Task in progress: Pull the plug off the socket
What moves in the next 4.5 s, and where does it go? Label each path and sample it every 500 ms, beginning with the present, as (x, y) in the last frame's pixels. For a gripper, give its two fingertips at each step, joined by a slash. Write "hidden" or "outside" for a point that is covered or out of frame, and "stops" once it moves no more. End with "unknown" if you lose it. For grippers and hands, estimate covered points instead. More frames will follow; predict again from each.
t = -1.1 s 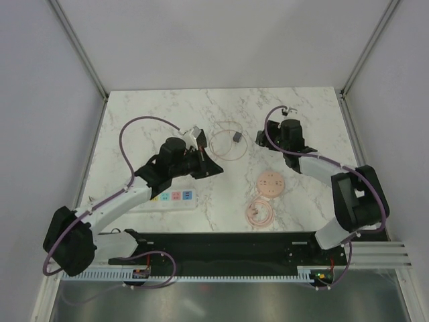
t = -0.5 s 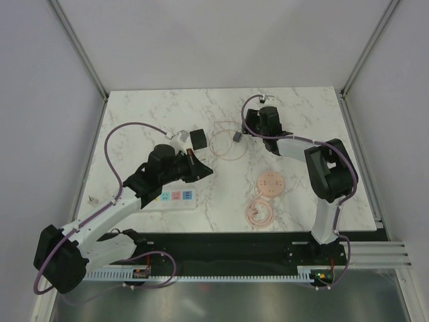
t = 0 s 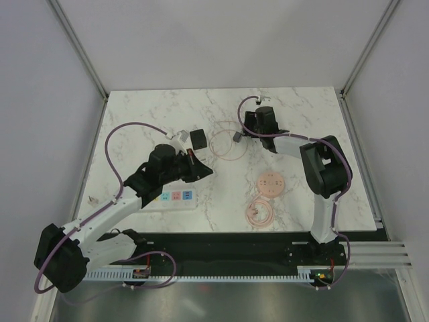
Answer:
dark green cube plug: (250, 128) (249, 131) (249, 137) stops
round pink socket: (271, 184) (271, 184) (271, 184) (271, 184) hidden hidden hidden (277, 159) (275, 157) (275, 156)
coiled pink socket cord: (259, 213) (259, 213) (259, 213) (259, 213) (259, 213) (259, 213) (263, 206) (271, 192) (275, 185) (276, 184)
robot's left gripper: (212, 171)/(212, 171) (214, 174)/(214, 174) (214, 174)/(214, 174) (215, 175)/(215, 175) (219, 176)/(221, 176) (216, 171)/(219, 170) (212, 171)/(215, 170) (211, 172)/(214, 172) (208, 175)/(215, 174) (200, 191)/(212, 190)
robot's right gripper: (244, 128)/(258, 128) (243, 132)/(257, 132) (242, 138)/(261, 138) (256, 144)/(277, 145) (260, 181)/(282, 184) (256, 194)/(268, 198) (257, 190)/(264, 193) (275, 168)/(281, 172) (273, 154)/(280, 157) (256, 177)/(274, 182)

